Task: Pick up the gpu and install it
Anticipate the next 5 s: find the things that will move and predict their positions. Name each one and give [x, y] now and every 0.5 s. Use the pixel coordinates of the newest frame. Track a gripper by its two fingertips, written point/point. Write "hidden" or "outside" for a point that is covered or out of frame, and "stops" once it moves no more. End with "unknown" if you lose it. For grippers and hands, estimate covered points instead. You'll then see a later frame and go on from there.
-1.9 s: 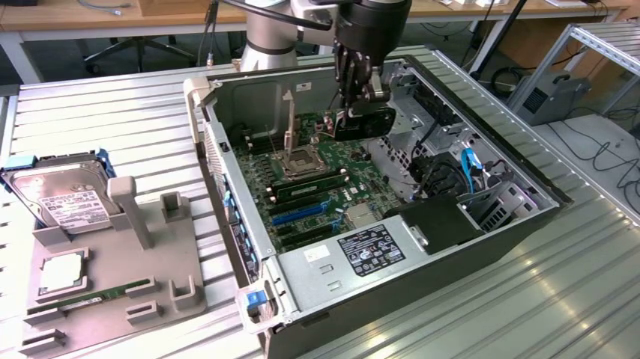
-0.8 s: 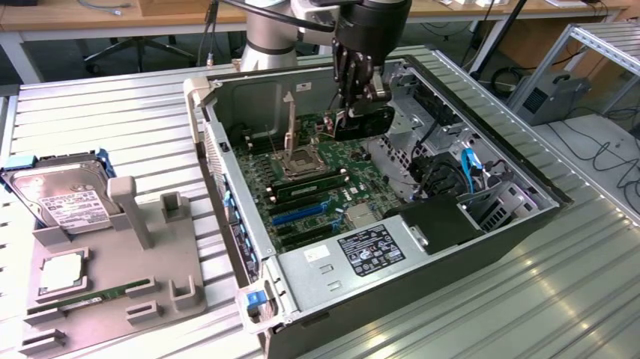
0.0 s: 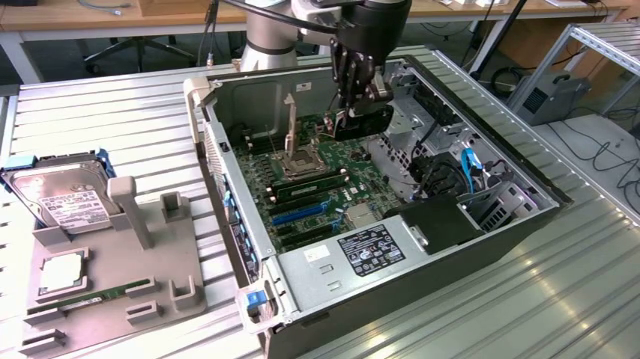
graphics card with black fan: [341, 128] [337, 128] [334, 129] [330, 129] [327, 130] [326, 130] [328, 130] [332, 131] stops
robot gripper: [356, 117]/[353, 113] [353, 117]/[350, 113] [349, 118]/[346, 114] [346, 119]/[343, 115] [343, 120]/[340, 116] [342, 120]/[339, 116] [344, 119]/[341, 115] [348, 119]/[345, 115] stops

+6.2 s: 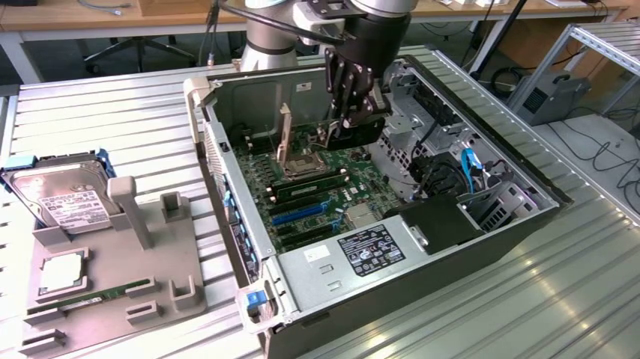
graphics card with black fan: [334, 139] [333, 146] [333, 153] [332, 159] [331, 164] [330, 168] [329, 172] stops
robot gripper: [350, 128]/[347, 124] [349, 135]/[346, 131] [348, 143]/[345, 139] [347, 150]/[344, 146] [346, 154]/[343, 150] [345, 159]/[342, 155] [344, 164]/[341, 160] [343, 167]/[340, 163] stops

